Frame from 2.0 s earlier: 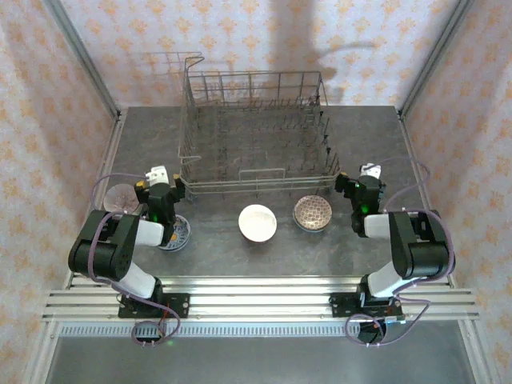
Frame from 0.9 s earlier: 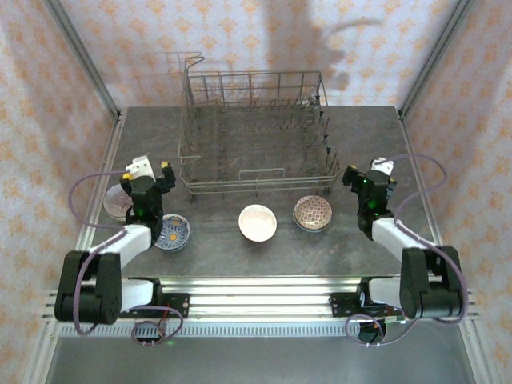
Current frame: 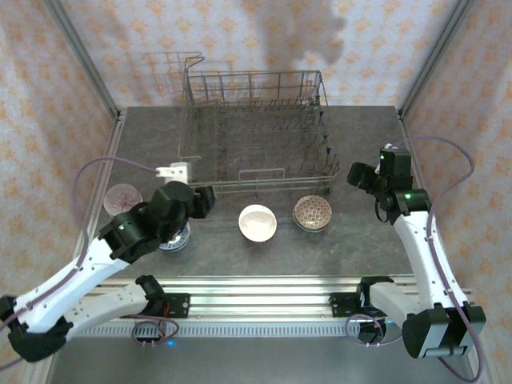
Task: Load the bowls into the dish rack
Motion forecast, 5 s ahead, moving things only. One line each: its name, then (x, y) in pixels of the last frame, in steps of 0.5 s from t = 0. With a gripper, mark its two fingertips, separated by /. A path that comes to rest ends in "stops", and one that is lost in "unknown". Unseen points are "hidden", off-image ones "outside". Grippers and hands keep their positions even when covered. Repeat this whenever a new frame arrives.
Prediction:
brown patterned bowl: (313, 213) (313, 213) (313, 213) (313, 213) (313, 213) (315, 213) (319, 214) (323, 214) (325, 216) (325, 209) (327, 206)
orange and blue floral bowl: (312, 216) (312, 216) (312, 216) (312, 216) (312, 216) (314, 216) (318, 216) (322, 216) stops
robot's left gripper: (191, 189)/(208, 188) (262, 209)/(280, 210) (297, 217)/(312, 218) (289, 216)/(303, 216) (293, 214)/(305, 214) (296, 213)/(304, 213) (302, 211)/(303, 211) (306, 210)/(306, 210) (308, 211)/(308, 211) (306, 204)/(306, 204) (310, 200)/(310, 200)
robot's right gripper: (357, 172)/(382, 181) (354, 182)/(376, 189) (360, 185)/(379, 191) (361, 187)/(378, 192) (362, 190)/(377, 195) (361, 192)/(376, 197) (360, 193)/(374, 197) (356, 193)/(371, 198) (352, 197)/(364, 201) (342, 207)/(354, 213) (339, 211)/(349, 215)

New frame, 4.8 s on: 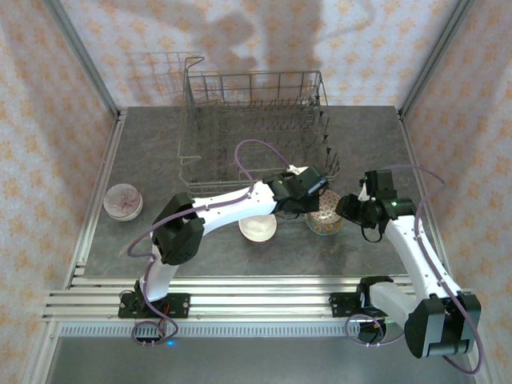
brown patterned bowl: (326, 207) (328, 204) (335, 205) (342, 205) (347, 197) (341, 155) (337, 122) hidden (329, 116) (331, 121) (333, 127)
robot's left gripper: (308, 203)/(308, 203) (311, 200)/(311, 200) (312, 202)/(312, 202) (308, 196)/(322, 195) (279, 158)/(295, 156) (176, 123)/(191, 115) (146, 148)/(159, 137) (156, 173)/(168, 164) (169, 178)/(181, 170) (179, 182)/(192, 175) (171, 168)/(185, 161)
robot's right gripper: (340, 209)/(351, 214) (341, 210)/(347, 213) (344, 211)/(345, 211) (351, 215)/(352, 215) (373, 207)/(373, 207) (380, 157)/(381, 157) (355, 117)/(356, 117) (338, 107)/(339, 107) (338, 112)/(338, 112) (337, 116)/(337, 116) (340, 117)/(341, 117)

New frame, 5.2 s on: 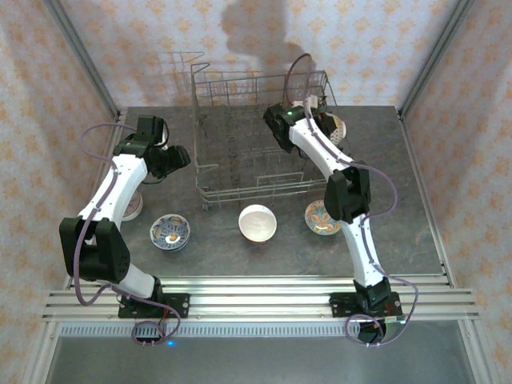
brown patterned bowl: (334, 130) (331, 133) (328, 135) (324, 140) (322, 150) stops
robot's left gripper: (170, 168)/(185, 161) (170, 168)/(185, 161) (169, 167)/(184, 160) (168, 168)/(183, 161) (168, 171)/(183, 163) (169, 170)/(183, 162) (170, 163)/(186, 156) (216, 186)/(234, 183) (271, 210)/(290, 210) (299, 218)/(317, 218) (299, 224)/(315, 223)
robot's right gripper: (337, 123)/(337, 123) (333, 125)/(333, 125) (329, 128)/(330, 128) (322, 137)/(326, 134) (313, 145)/(323, 139) (310, 145)/(327, 137) (308, 141)/(333, 136) (333, 159)/(360, 159) (346, 175)/(371, 177) (354, 182)/(380, 185) (355, 184)/(380, 187)

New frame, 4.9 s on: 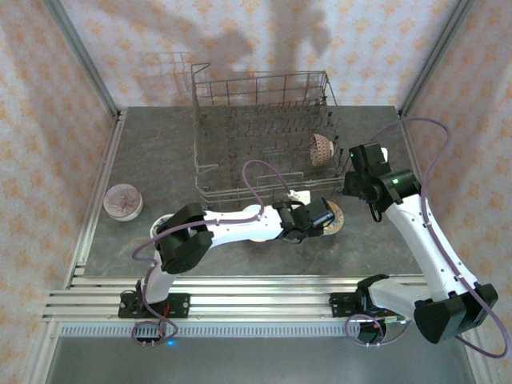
orange and blue floral bowl: (324, 218) (325, 218) (329, 222) (331, 222) (336, 203) (327, 196) (321, 193) (322, 185) (322, 176) (323, 164) (324, 147)
robot's left gripper: (299, 225)/(316, 223) (301, 224)/(311, 222) (311, 221)/(311, 221) (313, 219)/(313, 219) (317, 200)/(317, 200) (306, 190)/(306, 190) (300, 190)/(300, 190) (297, 185)/(298, 185) (293, 182)/(302, 182) (257, 158)/(277, 156) (178, 163)/(195, 154)
robot's right gripper: (355, 184)/(380, 187) (355, 184)/(380, 187) (355, 184)/(380, 187) (352, 185)/(377, 186) (345, 187)/(363, 187) (343, 190)/(354, 190) (337, 192)/(344, 192) (332, 191)/(338, 192) (336, 185)/(336, 185) (345, 157)/(345, 157) (340, 132)/(340, 132)

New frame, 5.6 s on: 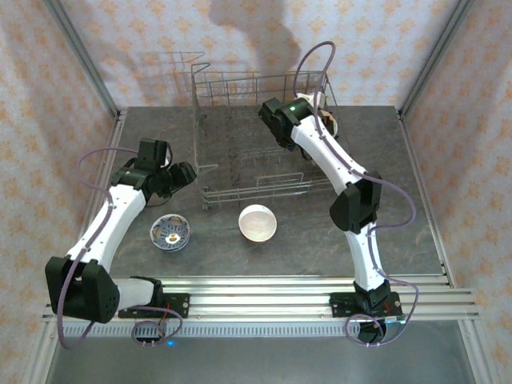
brown patterned bowl: hidden (322, 150) (326, 149) (331, 149) (336, 149) (339, 149) (343, 148) stops
orange and blue floral bowl: (325, 126) (314, 126) (313, 128) (316, 132) (323, 138) (327, 138) (331, 139) stops
wire dish rack: (268, 136) (269, 136) (272, 137) (276, 139) (281, 140) (284, 141) (287, 142) stops
robot's left gripper: (177, 185)/(191, 175) (183, 185)/(196, 177) (189, 186)/(201, 178) (195, 191)/(206, 183) (202, 196)/(213, 188) (208, 199)/(219, 192) (212, 199)/(224, 193) (212, 197)/(224, 191) (214, 195)/(225, 189) stops
robot's right gripper: (332, 127)/(332, 127) (319, 126)/(319, 126) (317, 126)/(317, 126) (319, 130)/(319, 130) (326, 134)/(326, 134) (332, 133)/(332, 133) (335, 135)/(336, 135) (337, 134)/(337, 134) (341, 135)/(341, 135) (339, 136)/(340, 136) (336, 139)/(336, 139)

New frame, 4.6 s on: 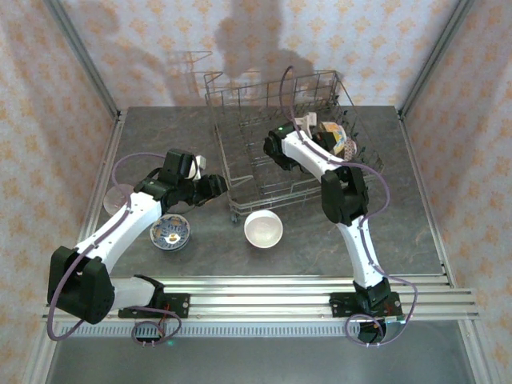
orange and blue floral bowl: (334, 138) (332, 140) (330, 143) (328, 151) (327, 154) (327, 155) (326, 156) stops
robot's left gripper: (216, 194)/(227, 188) (216, 193)/(227, 187) (216, 193)/(227, 187) (217, 193)/(227, 187) (218, 192)/(228, 187) (218, 193)/(229, 187) (218, 193)/(229, 187) (216, 191)/(227, 185) (208, 187)/(220, 182) (199, 182)/(212, 176) (220, 210)/(234, 207)
robot's right gripper: (338, 137)/(338, 136) (336, 139)/(336, 139) (333, 140)/(334, 140) (329, 150)/(332, 148) (329, 148)/(335, 145) (331, 145)/(344, 136) (329, 151)/(347, 140) (324, 150)/(346, 140) (319, 152)/(343, 143) (297, 144)/(324, 140) (308, 155)/(336, 152)

